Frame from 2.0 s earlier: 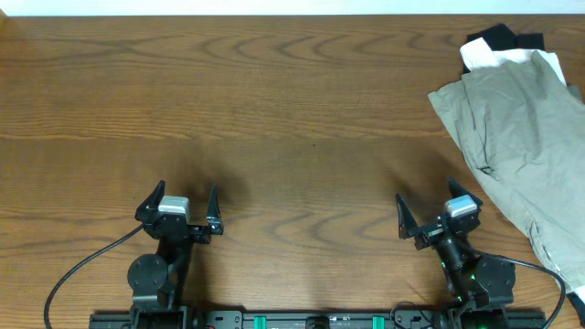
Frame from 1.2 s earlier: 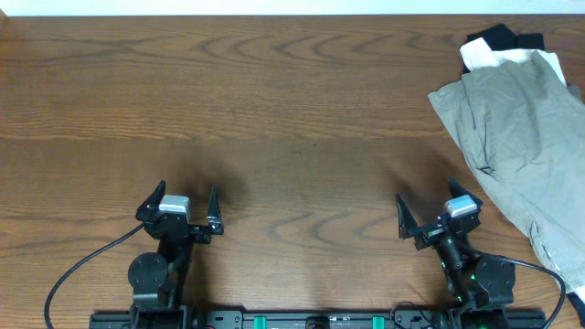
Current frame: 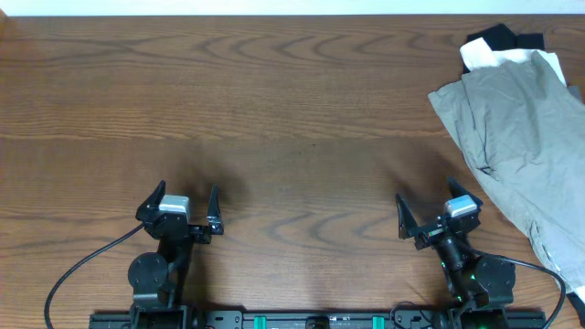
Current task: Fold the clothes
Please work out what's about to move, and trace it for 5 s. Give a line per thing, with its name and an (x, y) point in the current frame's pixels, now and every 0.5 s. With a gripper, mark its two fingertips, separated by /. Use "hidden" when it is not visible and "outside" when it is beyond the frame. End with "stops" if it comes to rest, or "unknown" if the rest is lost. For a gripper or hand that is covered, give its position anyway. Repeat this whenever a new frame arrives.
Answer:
robot's left gripper: (167, 183)/(216, 188) (167, 183)/(216, 188) (168, 185)/(215, 187) (162, 176)/(211, 176) (161, 160)/(210, 158) stops
robot's right gripper: (397, 195)/(443, 178) (397, 195)/(443, 178) (399, 194)/(445, 181) (422, 172)/(474, 169) (431, 138)/(483, 137) (540, 184)/(579, 224) (553, 197)/(581, 239) (550, 217)/(550, 217) (508, 163)/(519, 169) (471, 173)/(494, 182) (475, 172)/(475, 172)

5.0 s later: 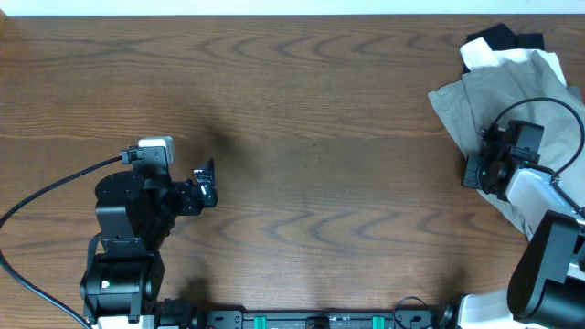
khaki shorts: (533, 146) (514, 154) (291, 137) (284, 136) (282, 135) (280, 134) (279, 133) (279, 133) (279, 133) (306, 107) (339, 105)
robot's right gripper: (475, 172)/(475, 172) (428, 115)/(428, 115) (372, 100)/(395, 93) (380, 145)/(402, 138) (357, 192)/(372, 186) (359, 194)/(376, 188) (357, 180)/(378, 172) (361, 193)/(382, 185) (372, 188)/(372, 188) (391, 85)/(391, 85) (479, 106)/(492, 110)

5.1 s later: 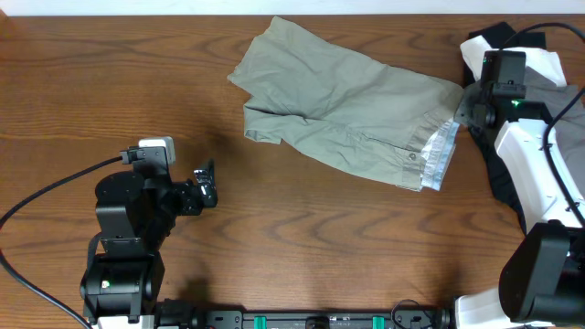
khaki shorts: (346, 106) (346, 106) (346, 106) (346, 106) (346, 107) (292, 129) (272, 136) (267, 137) (267, 137) (274, 129) (293, 107)
robot's left gripper: (164, 161)/(212, 161) (174, 142)/(219, 139) (217, 149)/(255, 150) (230, 136)/(263, 139) (240, 131)/(241, 131) (186, 113)/(187, 113) (187, 146)/(187, 147) (186, 148)/(187, 148) (186, 148)/(187, 148) (186, 150)/(187, 150) (182, 133)/(183, 133)
robot's right gripper: (472, 111)/(485, 115) (444, 145)/(457, 148) (442, 147)/(456, 151) (441, 147)/(456, 151) (441, 147)/(456, 151) (441, 147)/(456, 151) (407, 145)/(425, 145) (370, 119)/(389, 117) (366, 104)/(381, 103) (375, 88)/(375, 88) (411, 22)/(411, 22)

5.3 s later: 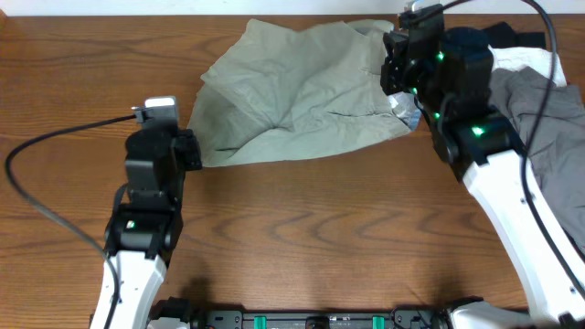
khaki shorts: (303, 94) (289, 113) (336, 121) (333, 121) (330, 121) (328, 122) (328, 122) (316, 116) (328, 118) (335, 120) (335, 120)
robot's left gripper: (171, 122)/(172, 122) (168, 132)/(170, 132) (171, 129)/(172, 129) (169, 141)/(179, 141) (178, 147)/(207, 146) (192, 153)/(221, 153) (193, 153)/(222, 153) (193, 153)/(222, 153) (189, 131)/(226, 130) (173, 130)/(209, 127) (212, 136)/(219, 136)
robot's right gripper: (386, 38)/(386, 38) (342, 66)/(342, 66) (437, 28)/(440, 28) (445, 97)/(477, 102) (411, 148)/(444, 153) (399, 190)/(432, 194) (397, 196)/(417, 200) (380, 170)/(380, 170) (415, 176)/(415, 176) stops

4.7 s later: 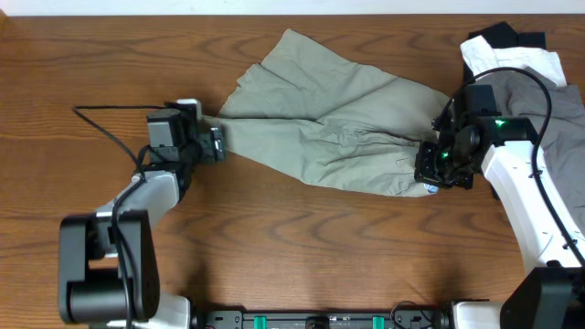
khaki shorts: (335, 120) (335, 120) (335, 120) (335, 120) (333, 118) (330, 114) (332, 128) (336, 147) (339, 159) (343, 160) (342, 155)
robot's left gripper: (187, 135)/(222, 134) (218, 138)/(219, 138) (188, 124)/(218, 125) (175, 135)/(206, 133) (200, 133)/(210, 134) (198, 116)/(198, 116) (170, 134)/(170, 134) (164, 155)/(165, 155) (194, 131)/(207, 129) (242, 131)/(255, 133) (258, 126)/(269, 129)
robot's right gripper: (418, 177)/(418, 177) (418, 177)/(418, 177) (419, 176)/(420, 176) (419, 176)/(420, 176) (419, 175)/(420, 175) (417, 168)/(417, 168) (415, 179)/(415, 179) (454, 191)/(454, 191) (454, 190)/(458, 191) (451, 186)/(465, 190) (448, 184)/(461, 188)

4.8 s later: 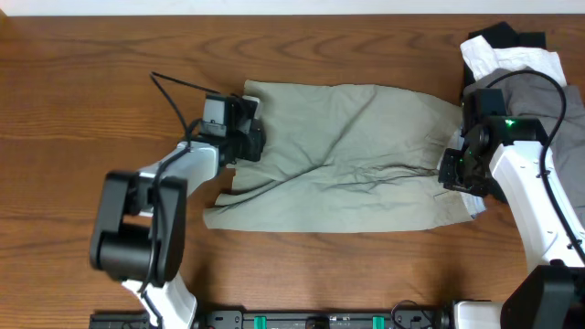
khaki shorts: (344, 161) (338, 146) (334, 140) (332, 139) (332, 139) (335, 139) (346, 140) (337, 146) (329, 145) stops
robot's left gripper: (254, 137)/(265, 139) (259, 102)/(270, 104) (223, 96)/(245, 94) (166, 126)/(198, 121) (176, 168)/(209, 162) (212, 177)/(213, 177) (240, 146)/(241, 145) (227, 132)/(228, 132) (218, 104)/(219, 104) (200, 116)/(226, 107) (182, 160)/(210, 149)
robot's right gripper: (451, 184)/(464, 188) (441, 184)/(453, 188) (431, 182)/(445, 185) stops

